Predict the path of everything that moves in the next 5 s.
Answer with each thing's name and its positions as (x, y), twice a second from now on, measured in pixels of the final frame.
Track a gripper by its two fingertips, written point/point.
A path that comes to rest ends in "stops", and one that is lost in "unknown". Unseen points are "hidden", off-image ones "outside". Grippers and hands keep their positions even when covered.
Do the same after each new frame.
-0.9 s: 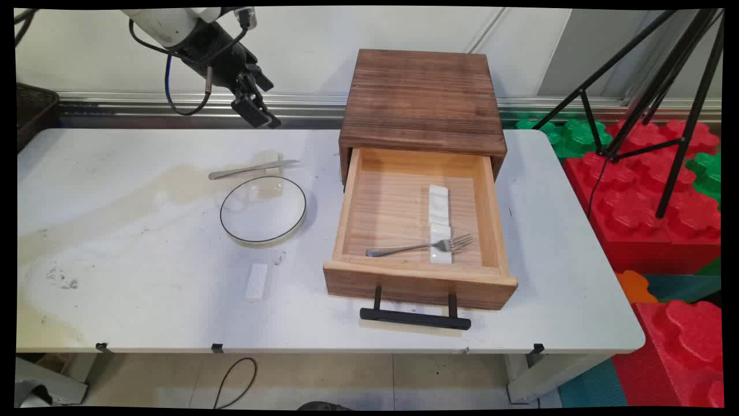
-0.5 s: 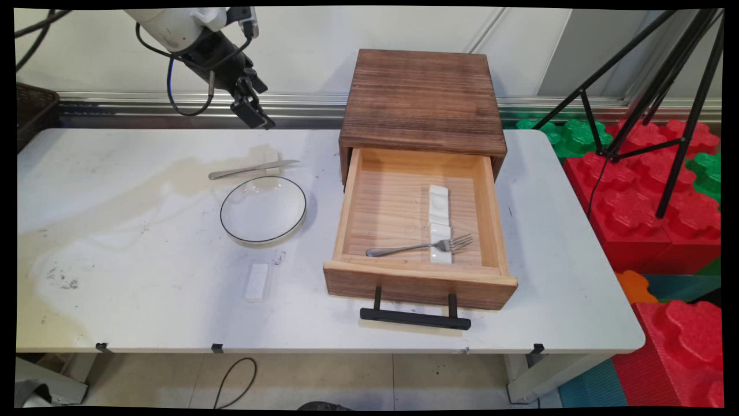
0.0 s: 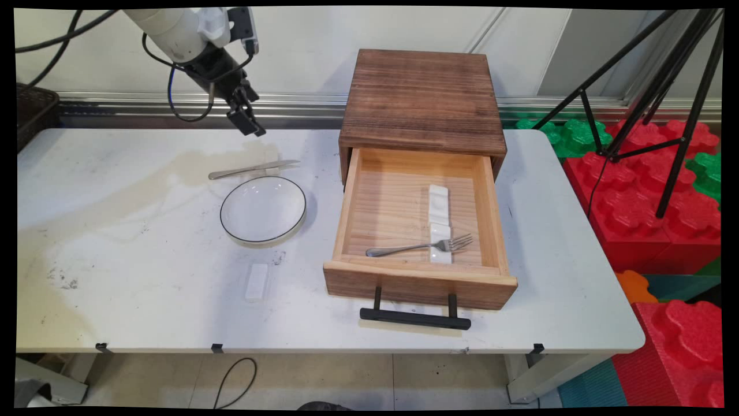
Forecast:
silver table knife: (254, 169) (254, 169) (254, 169) (254, 169) (254, 169) (254, 169) (253, 165) (252, 159) (253, 147) (259, 131) (270, 113)
black robot gripper: (262, 133)/(256, 97) (252, 145)/(249, 110) (251, 155)/(250, 123) (253, 162)/(253, 131) (255, 168)/(255, 138) (256, 171)/(256, 145) (257, 169)/(256, 156) (257, 163)/(256, 155) (257, 150)/(256, 142) (262, 134)/(261, 126) (273, 117)/(271, 109)

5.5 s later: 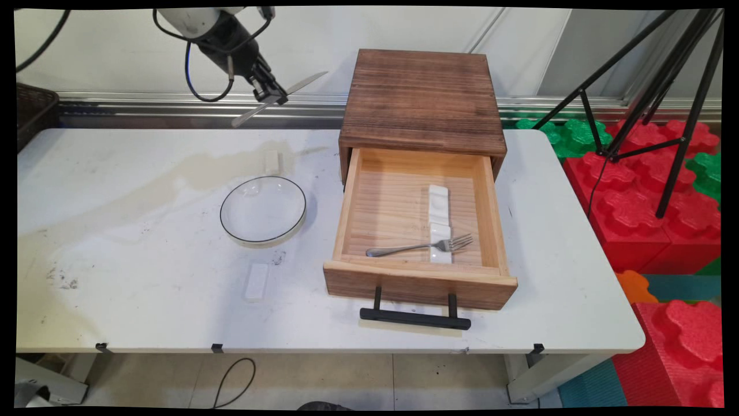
silver table knife: (279, 97) (299, 97) (329, 107) (370, 125) (408, 142) (426, 161) (431, 178) (430, 191) (431, 198) (433, 201) (426, 204)
black robot gripper: (283, 101)/(281, 92) (303, 101)/(301, 92) (331, 113)/(329, 104) (371, 131)/(368, 121) (408, 148)/(405, 139) (426, 167)/(423, 157) (432, 183)/(430, 173) (430, 197)/(428, 187) (432, 204)/(430, 194) (437, 206)/(436, 196) (443, 216)/(439, 194)

